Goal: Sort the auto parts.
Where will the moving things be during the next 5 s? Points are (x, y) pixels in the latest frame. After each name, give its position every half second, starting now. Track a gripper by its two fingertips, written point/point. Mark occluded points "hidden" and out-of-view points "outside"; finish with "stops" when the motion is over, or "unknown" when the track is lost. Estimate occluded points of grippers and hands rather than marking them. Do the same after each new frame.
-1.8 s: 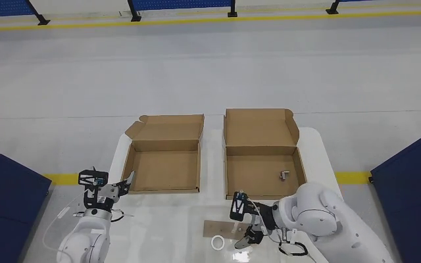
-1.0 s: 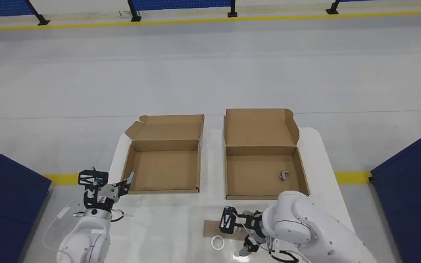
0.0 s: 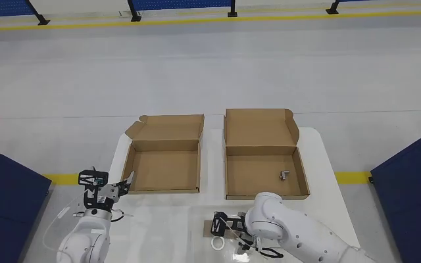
robot's right gripper: (239, 256)/(245, 215) (237, 254)/(244, 213) (234, 249)/(240, 209) (233, 249)/(240, 209) (235, 238)/(239, 219) (238, 235)/(240, 222) (239, 231)/(240, 224) (239, 228)/(239, 225) (239, 227)/(239, 226) (238, 232)/(238, 231) (237, 230)/(237, 229)

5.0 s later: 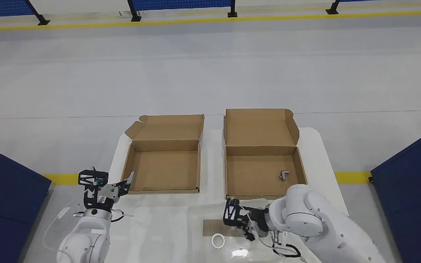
small metal hex plug: hidden hidden (241, 229) (246, 227) (251, 222) (256, 216) (261, 213) (270, 208) (282, 201) (341, 199) (362, 200)
robot's right gripper: (237, 230)/(237, 229) (240, 233)/(240, 232) (241, 230)/(241, 229) (250, 225)/(250, 224) (251, 219)/(251, 218) (256, 218)/(256, 217) (260, 215)/(259, 214) (282, 204)/(281, 204) (285, 200)/(284, 200) (346, 199)/(342, 199) (366, 199)/(363, 200)

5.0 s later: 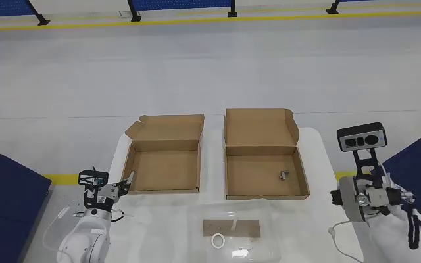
small metal hex plug: (362, 200) (358, 189) (332, 181) (327, 181) (347, 178) (341, 179) (359, 176) (344, 178) (331, 175) (301, 190) (292, 190)
robot's right gripper: (366, 199)/(363, 200) (362, 185)/(358, 185) (336, 180)/(333, 181) (331, 180)/(328, 181) (350, 177)/(347, 178) (335, 180)/(332, 181) (362, 175)/(359, 176) (347, 178)/(344, 179) (334, 175)/(331, 175) (295, 190)/(294, 190) (298, 196)/(297, 196)

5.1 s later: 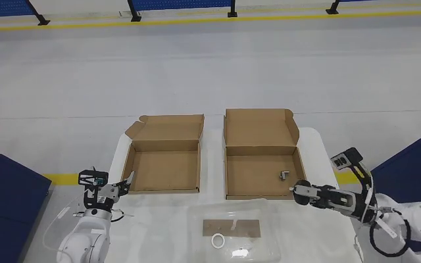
robot's right gripper: (293, 189)/(292, 189) (281, 180)/(281, 181) (277, 180)/(277, 180) (275, 164)/(276, 164) (269, 164)/(270, 164) (270, 165)/(271, 165) (268, 166)/(269, 166) (266, 166)/(266, 166) (258, 165)/(271, 166) (248, 164)/(280, 166) (245, 166)/(278, 166)

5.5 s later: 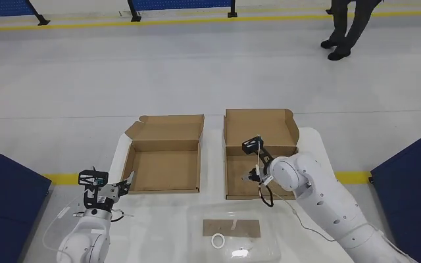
robot's right gripper: (241, 179)/(271, 164) (242, 194)/(264, 168) (241, 219)/(256, 183) (238, 245)/(244, 201) (250, 259)/(250, 214) (247, 260)/(246, 215) (243, 260)/(243, 216) (244, 261)/(245, 217) (244, 255)/(243, 234) (242, 257)/(241, 241) (242, 256)/(241, 244)

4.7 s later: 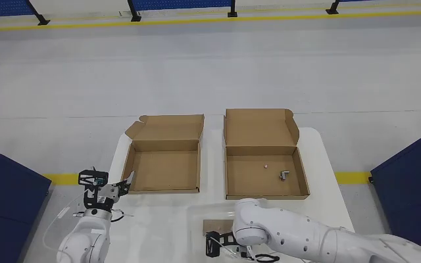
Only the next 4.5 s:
small silver metal fitting: hidden hidden hidden hidden (239, 235) (237, 233) (236, 234) (235, 236) (238, 231) (243, 224)
robot's right gripper: (242, 255)/(241, 243) (242, 253)/(241, 248) (241, 242)/(241, 241) (240, 239)/(240, 238) (237, 234)/(237, 233) (240, 235)/(240, 234) (237, 232)/(236, 231) (237, 240)/(237, 239) (240, 231)/(240, 231) (246, 224)/(245, 223)

